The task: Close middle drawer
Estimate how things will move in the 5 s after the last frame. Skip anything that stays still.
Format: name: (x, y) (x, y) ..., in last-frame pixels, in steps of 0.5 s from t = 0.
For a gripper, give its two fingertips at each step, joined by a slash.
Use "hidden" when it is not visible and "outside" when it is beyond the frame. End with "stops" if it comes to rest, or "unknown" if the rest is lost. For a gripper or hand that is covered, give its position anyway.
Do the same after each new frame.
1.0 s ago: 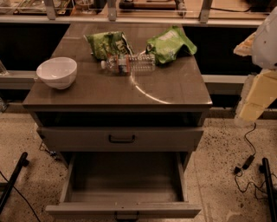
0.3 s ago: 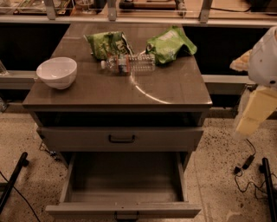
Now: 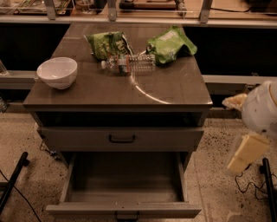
robot gripper: (222, 103)/(229, 173) (212, 134)/(215, 202) (200, 150)/(201, 215) (196, 160)/(199, 219) (194, 171)/(196, 220) (189, 189)/(187, 220) (183, 207)/(183, 220) (178, 220)/(180, 220) (174, 220)/(176, 220) (170, 220)/(171, 220) (167, 218)/(168, 220)

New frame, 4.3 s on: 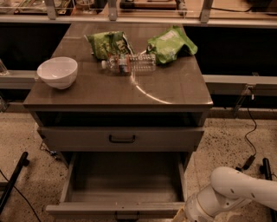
grey drawer with black handle: (125, 183) (125, 181) (125, 179) (125, 176) (126, 171) (126, 167) (126, 163) (126, 160) (126, 158) stops
robot gripper: (171, 220)/(172, 220) (168, 219)/(169, 220) (165, 215)/(166, 220) (162, 210)/(163, 216) (159, 202)/(161, 206) (157, 194)/(159, 198) (155, 186)/(157, 190) (154, 179)/(156, 183) (155, 175)/(157, 179) (157, 173)/(159, 177) (161, 173)/(163, 177)

